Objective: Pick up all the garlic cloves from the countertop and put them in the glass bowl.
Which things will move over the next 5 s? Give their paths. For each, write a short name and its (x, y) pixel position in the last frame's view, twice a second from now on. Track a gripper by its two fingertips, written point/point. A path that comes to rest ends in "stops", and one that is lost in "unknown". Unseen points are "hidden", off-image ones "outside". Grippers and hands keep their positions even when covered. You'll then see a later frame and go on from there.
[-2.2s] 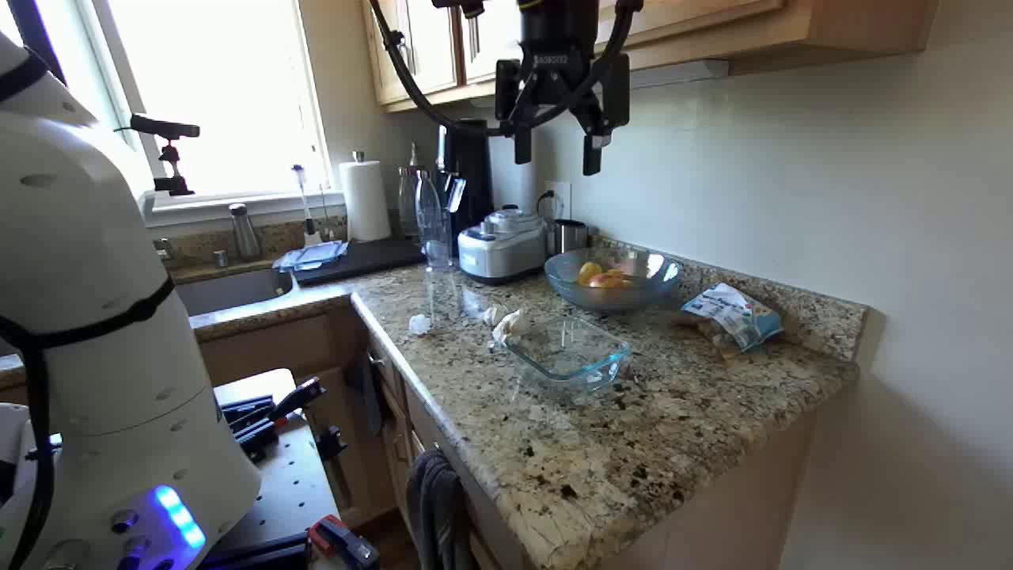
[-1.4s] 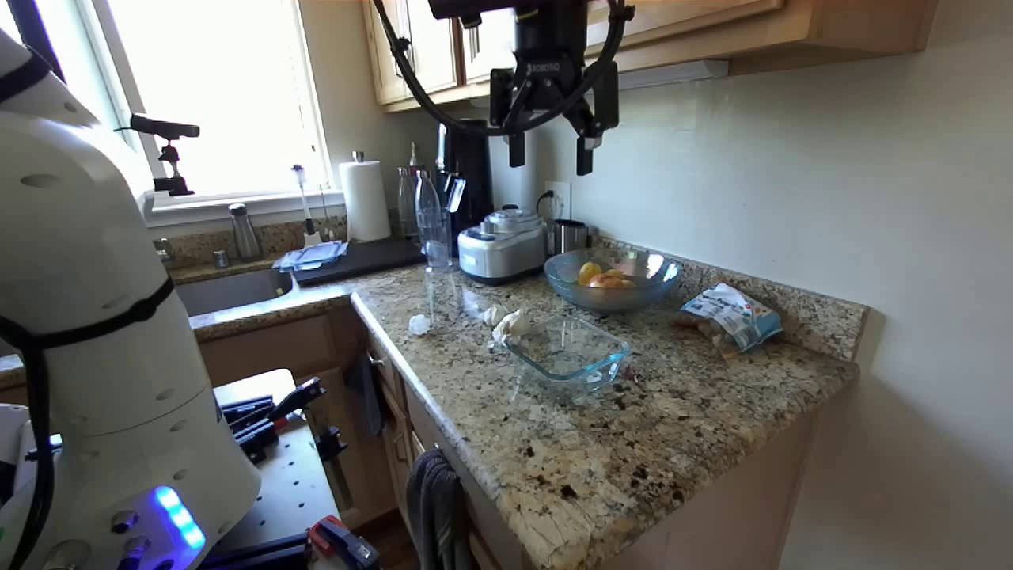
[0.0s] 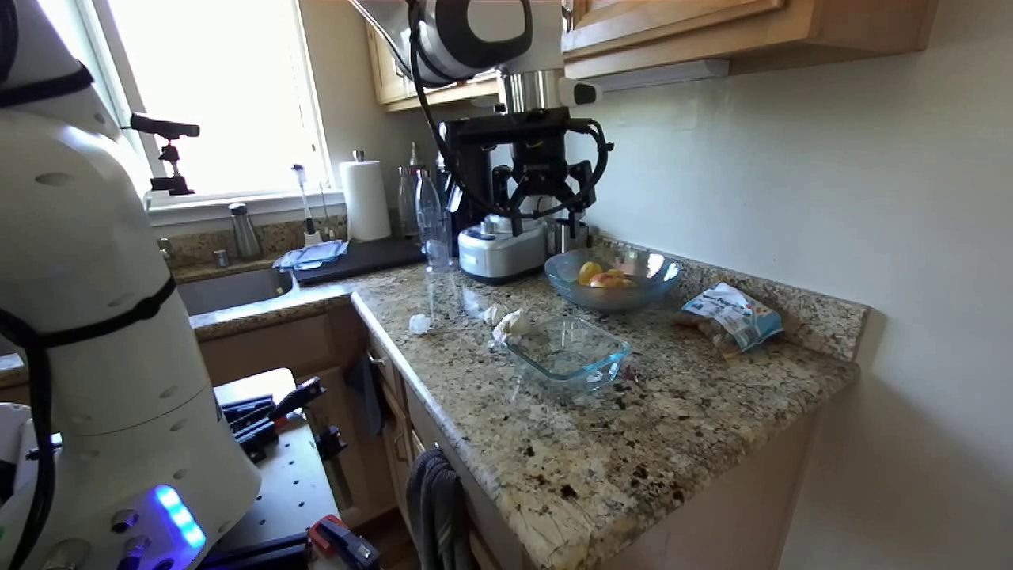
white garlic bulb: (505, 329) (505, 329) (505, 329) (505, 329) (505, 329) (505, 329) (505, 329) (507, 328) (511, 314) (522, 287) (547, 292)
gripper: (573, 236)/(521, 235) (536, 247)/(487, 245) (511, 271)/(467, 269) (511, 273)/(467, 271) (513, 299)/(469, 298) (516, 319)/(473, 322) (526, 332)/(484, 339) (521, 337)/(499, 341) (521, 324)/(505, 327) (530, 289)/(513, 291) (563, 292)/(545, 293)

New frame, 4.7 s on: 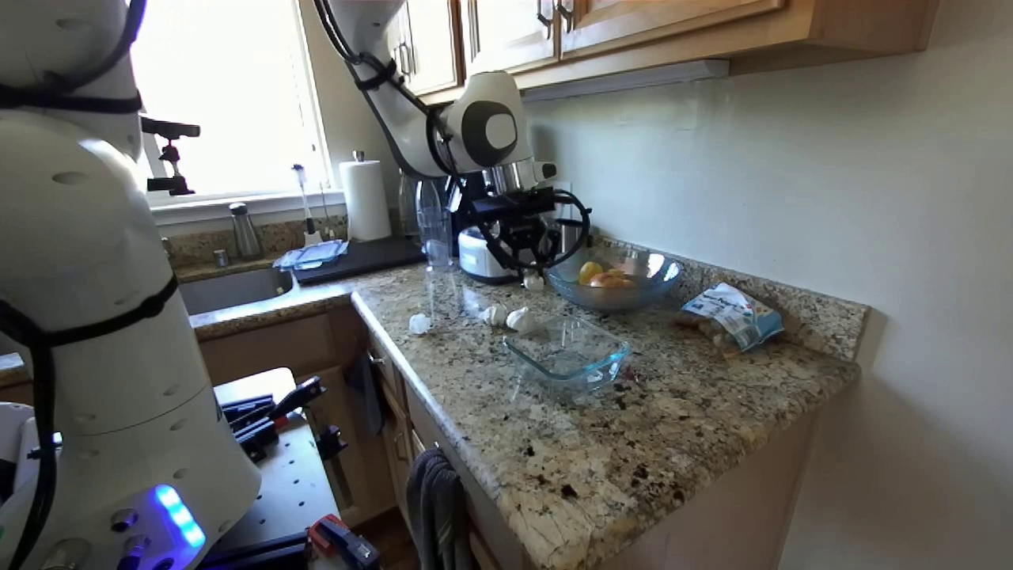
white garlic bulb: (532, 280) (553, 298) (557, 332) (557, 355) stops
gripper: (542, 282)/(524, 285) (565, 300)/(548, 300) (567, 332)/(552, 329) (569, 363)/(551, 357) (576, 321)/(540, 314) (557, 264)/(517, 263) (514, 276)/(473, 278) (507, 294)/(467, 298) (506, 309)/(468, 316) (508, 310)/(474, 318) (506, 316)/(487, 321)

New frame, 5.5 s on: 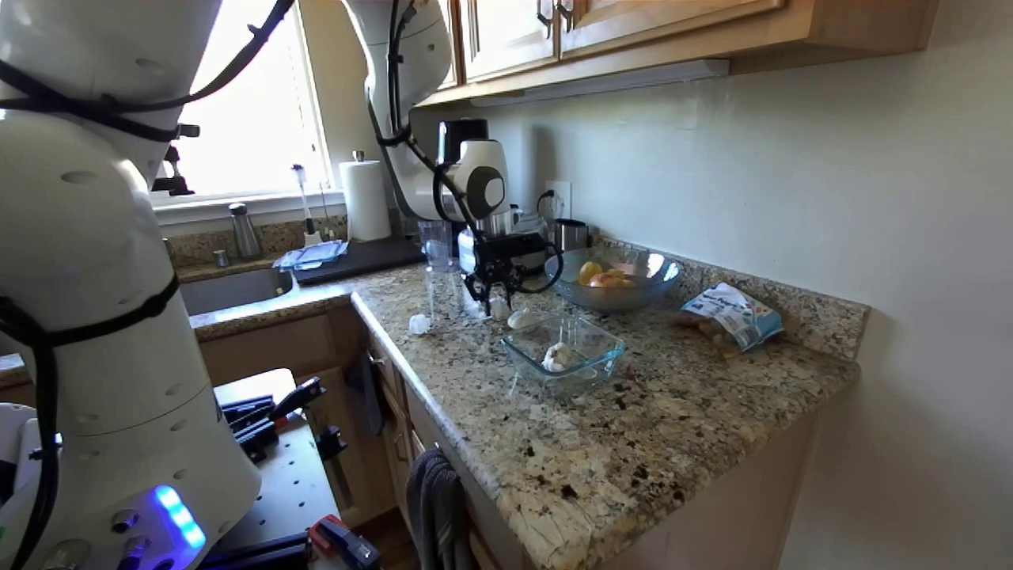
white garlic bulb: (499, 309) (507, 277) (535, 269) (551, 294) (555, 323) (553, 336) (564, 347) stops
gripper: (506, 309)/(489, 313) (511, 277)/(492, 279) (548, 270)/(526, 270) (566, 299)/(546, 297) (568, 331)/(551, 325) (565, 337)/(545, 330) (566, 297)/(531, 290) (533, 273)/(495, 269) (526, 289)/(486, 288) (538, 306)/(498, 306) (544, 319)/(505, 318)

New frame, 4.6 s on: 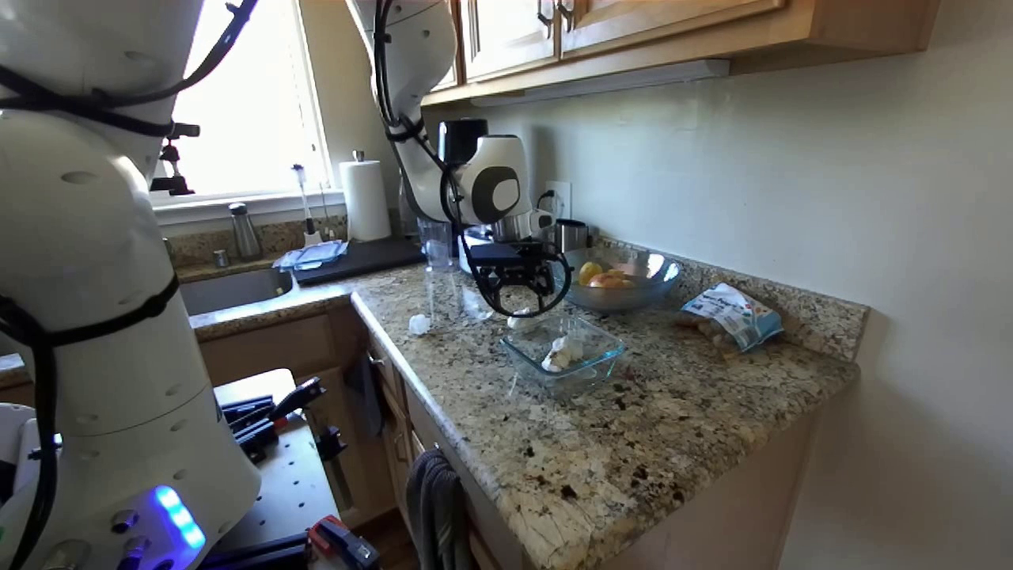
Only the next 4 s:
large white garlic bulb: (521, 320) (522, 318) (522, 309) (522, 298) (538, 299) (557, 304) (547, 331) (536, 345) (535, 352)
gripper: (540, 309)/(500, 309) (545, 321)/(506, 320) (541, 325)/(515, 324) (537, 315)/(511, 313) (554, 286)/(528, 284) (575, 307)/(549, 303) (564, 341)/(542, 334) (556, 343)/(528, 333) (563, 315)/(530, 307)

